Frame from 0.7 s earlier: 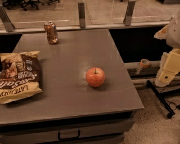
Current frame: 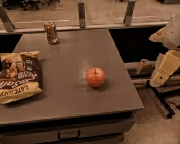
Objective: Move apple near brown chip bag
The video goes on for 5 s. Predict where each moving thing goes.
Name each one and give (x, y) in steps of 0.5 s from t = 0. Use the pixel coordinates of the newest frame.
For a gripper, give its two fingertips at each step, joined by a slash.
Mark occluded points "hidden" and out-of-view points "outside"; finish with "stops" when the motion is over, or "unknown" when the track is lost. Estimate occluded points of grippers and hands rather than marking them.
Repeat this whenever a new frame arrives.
red apple: (95, 77) (95, 77) (95, 77) (95, 77) (95, 77) (95, 77) (92, 77) (84, 77) (69, 76) (56, 75) (50, 76)
robot gripper: (150, 39)/(153, 85) (140, 43)/(142, 87) (129, 48)/(131, 89) (120, 52)/(119, 90) (111, 57)/(108, 91) (102, 62)/(97, 92) (92, 66)/(89, 89) (80, 68)/(79, 85) (65, 67)/(64, 83) (52, 66)/(51, 81) (46, 67)/(45, 83)

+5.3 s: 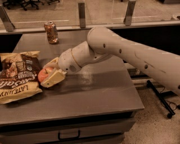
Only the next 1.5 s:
robot gripper: (44, 68)/(42, 84) (49, 63)/(47, 87) (54, 59)/(51, 89) (57, 55)/(54, 91)

